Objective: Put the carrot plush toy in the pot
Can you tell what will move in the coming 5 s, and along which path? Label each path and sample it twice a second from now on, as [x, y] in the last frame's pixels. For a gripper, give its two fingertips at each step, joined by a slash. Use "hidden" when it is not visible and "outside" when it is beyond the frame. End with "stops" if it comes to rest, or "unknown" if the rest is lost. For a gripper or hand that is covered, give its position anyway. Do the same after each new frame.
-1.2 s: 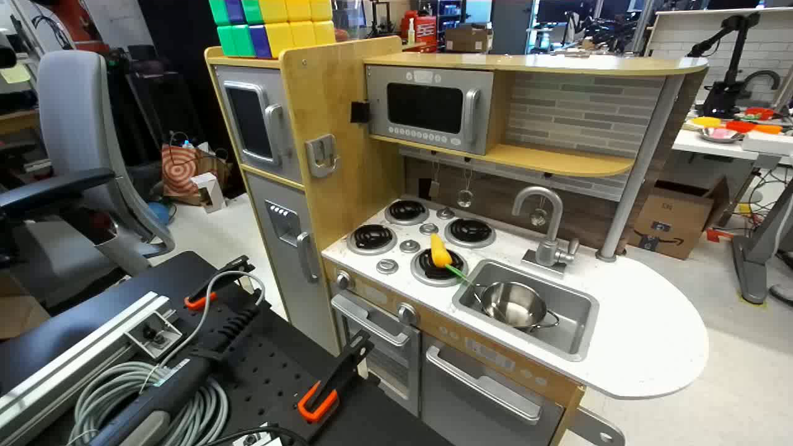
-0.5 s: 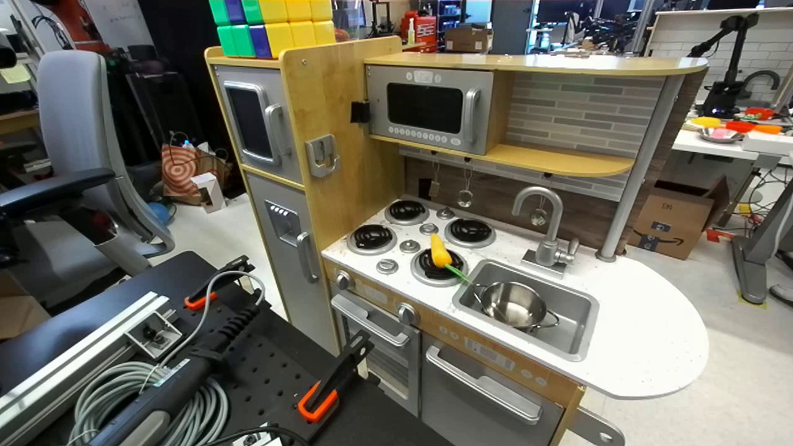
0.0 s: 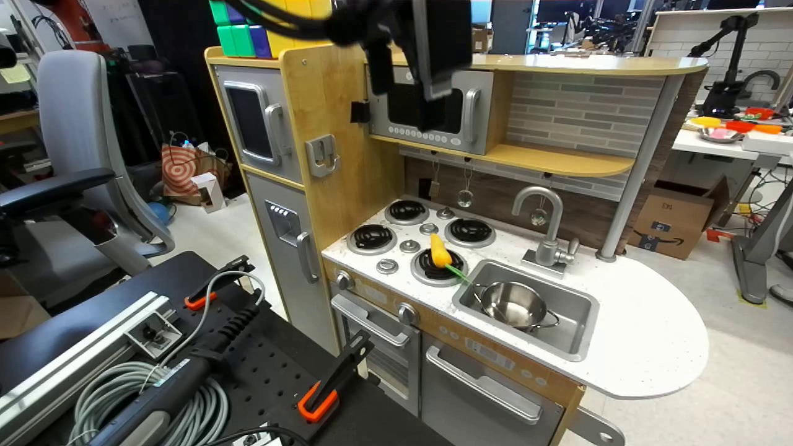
gripper: [431, 126]/[386, 95] [479, 232]/[449, 193] [491, 253]/[447, 217] [542, 282]/[461, 252] [545, 280]/[459, 255] [491, 258]/[429, 243] [474, 270]/[420, 259] [464, 257]/[409, 258] [455, 251]/[403, 254] [452, 247]/[403, 251] [453, 233]/[413, 236]

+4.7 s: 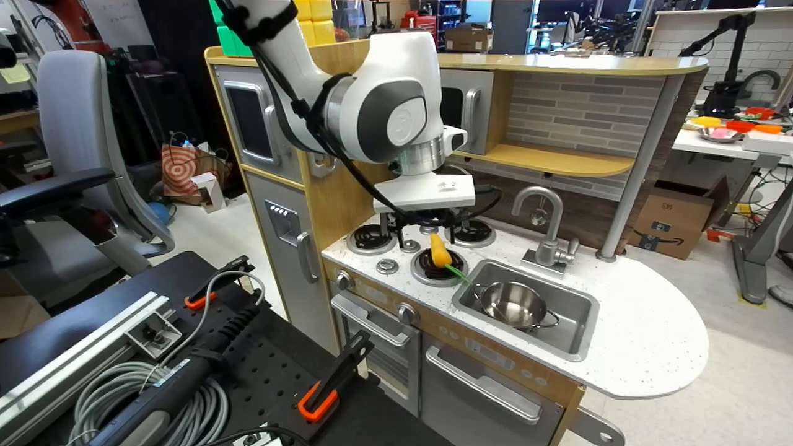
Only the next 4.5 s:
carrot plush toy: [446, 259] [446, 259] [446, 259] [446, 259] [446, 259] [472, 267] [497, 275] [514, 299] [514, 312] [512, 305]
gripper: [450, 242]/[404, 246] [458, 234]/[419, 236] [463, 244]/[425, 245] [465, 242]/[427, 249] [458, 253]/[421, 260] [449, 262]/[430, 265] [474, 251]/[469, 252] [519, 306]/[513, 306] [516, 304]/[510, 302] [533, 298]/[506, 286]

